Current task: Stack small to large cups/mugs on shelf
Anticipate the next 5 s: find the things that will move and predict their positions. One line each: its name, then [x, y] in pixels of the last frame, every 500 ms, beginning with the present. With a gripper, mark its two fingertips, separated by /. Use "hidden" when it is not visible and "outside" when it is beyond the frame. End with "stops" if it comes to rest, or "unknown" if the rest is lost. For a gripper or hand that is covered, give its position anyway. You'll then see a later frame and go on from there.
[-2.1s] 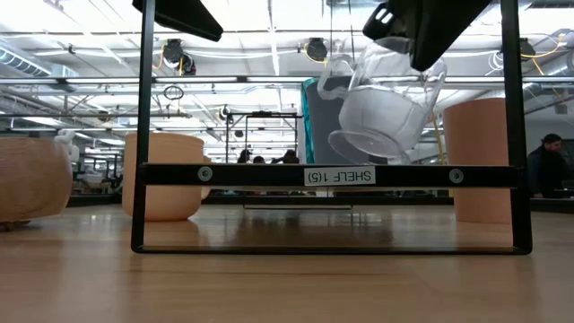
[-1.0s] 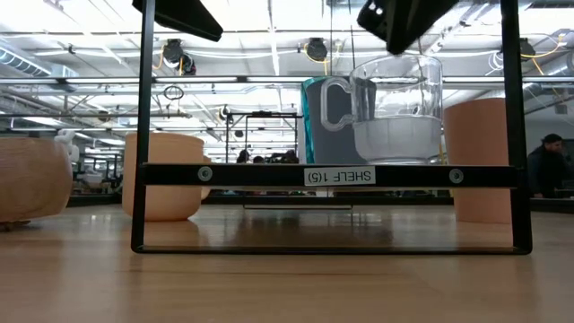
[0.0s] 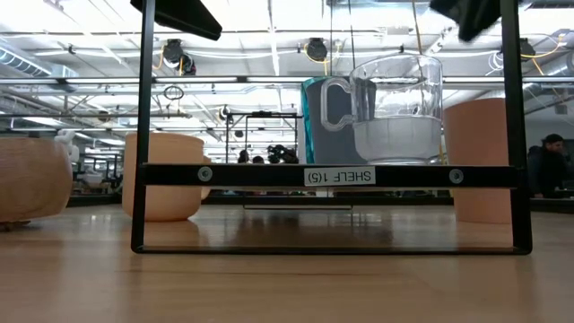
clear glass mug: [393, 111] [393, 111] [393, 111] [385, 111] [376, 110] [371, 109] stops
robot's right gripper: [476, 50]/[465, 58] [464, 112]/[459, 115] [448, 121]/[444, 123] [435, 110]/[431, 113] [428, 111]/[423, 114] [447, 68]/[443, 73] [521, 53]/[517, 56] outside outside/[571, 209] [545, 229]/[528, 225] [520, 227]/[503, 223]

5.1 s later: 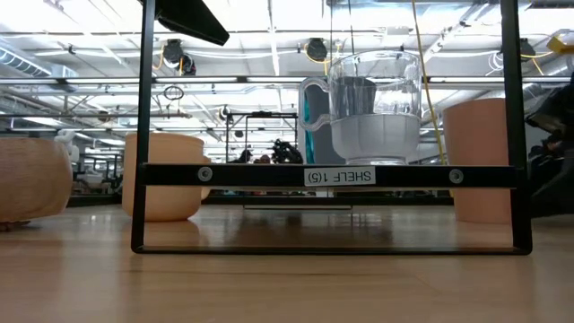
tall pink cup: [483, 161] [478, 161] [474, 161] [469, 158] [464, 134] [459, 79] [437, 15] [418, 6] [401, 11] [391, 14] [391, 14]
robot's left gripper: [227, 43]/[230, 40] [227, 42]/[230, 39] [229, 40]/[232, 37] [230, 38]/[233, 35] [230, 39]/[232, 36] [233, 34]/[235, 31] [235, 30]/[238, 26] [244, 14]/[247, 10] outside outside outside
robot's right gripper: [515, 223]/[498, 220] [491, 215]/[478, 212] [482, 215]/[469, 213] [470, 218]/[463, 216] [463, 196]/[454, 199] [450, 131]/[438, 145] [431, 61]/[426, 79] [412, 26]/[409, 49] [398, 49]/[399, 67] stops

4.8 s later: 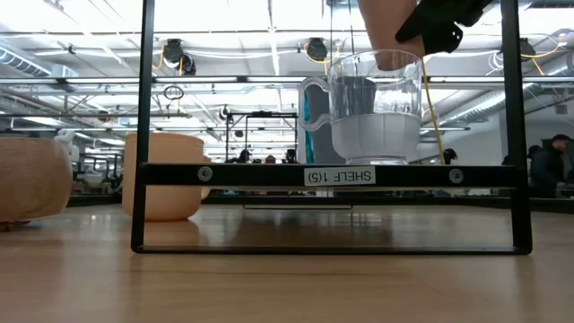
tall pink cup: [391, 14] [391, 14] [387, 15] [376, 20] [367, 22] [362, 15] [329, 3] hidden hidden [233, 0] [231, 0]
robot's right gripper: [395, 52]/[395, 70] [395, 52]/[395, 70] [396, 51]/[395, 69] [379, 56]/[377, 74] [377, 54]/[374, 72] [377, 42]/[372, 64] [399, 12]/[389, 39] [405, 15]/[395, 41] [418, 40]/[408, 58] [415, 58]/[409, 71] [419, 72]/[411, 86]

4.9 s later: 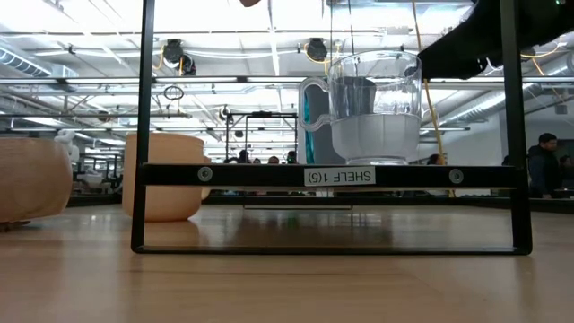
tall pink cup: [231, 0] hidden hidden hidden hidden [250, 26] [255, 66] [261, 105] [263, 126] [267, 131] [268, 134]
robot's left gripper: outside outside outside outside outside outside [245, 38]/[245, 38] [254, 73]/[254, 73] [259, 102]/[258, 102] [259, 105]/[258, 105] [263, 105]/[260, 103]
robot's right gripper: [417, 70]/[410, 84] [424, 73]/[414, 89] [423, 69]/[413, 86] [423, 69]/[413, 86] [424, 69]/[414, 85] [424, 68]/[414, 85] [429, 66]/[416, 83] [434, 62]/[419, 81] [436, 59]/[420, 79] stops

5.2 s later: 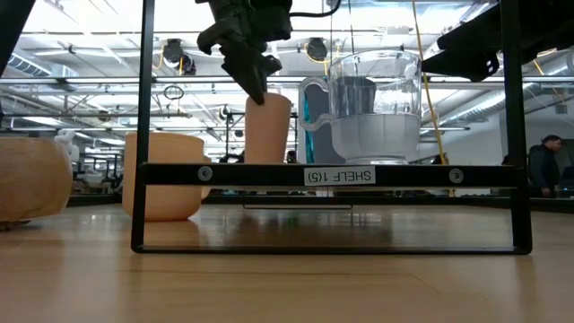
robot's left gripper: [264, 105]/[260, 103] [264, 104]/[260, 102] [267, 94]/[260, 91] [252, 47]/[246, 43] [206, 16]/[196, 10] [158, 8]/outside outside [147, 2]/outside [149, 78]/[131, 74] [151, 119]/[133, 117] [145, 146]/[126, 145]

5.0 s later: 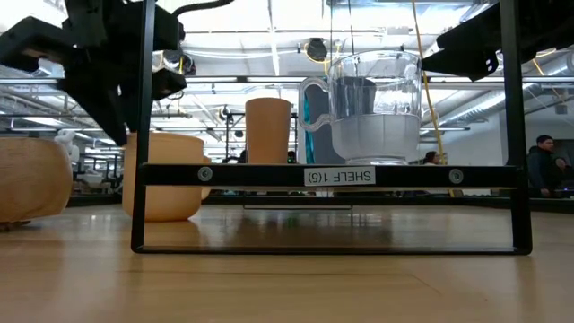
peach mug with handle: [164, 177] [161, 177] [160, 174] [169, 133] [175, 57] [181, 16] [187, 2] [190, 0] [203, 3] [230, 57] [251, 107]
robot's left gripper: [145, 146]/[126, 145] [142, 152]/[138, 152] [138, 150]/[136, 150] [144, 113]/[143, 113] [142, 25]/[141, 24] outside outside outside outside [199, 32]/[198, 31] [223, 90]/[222, 90]

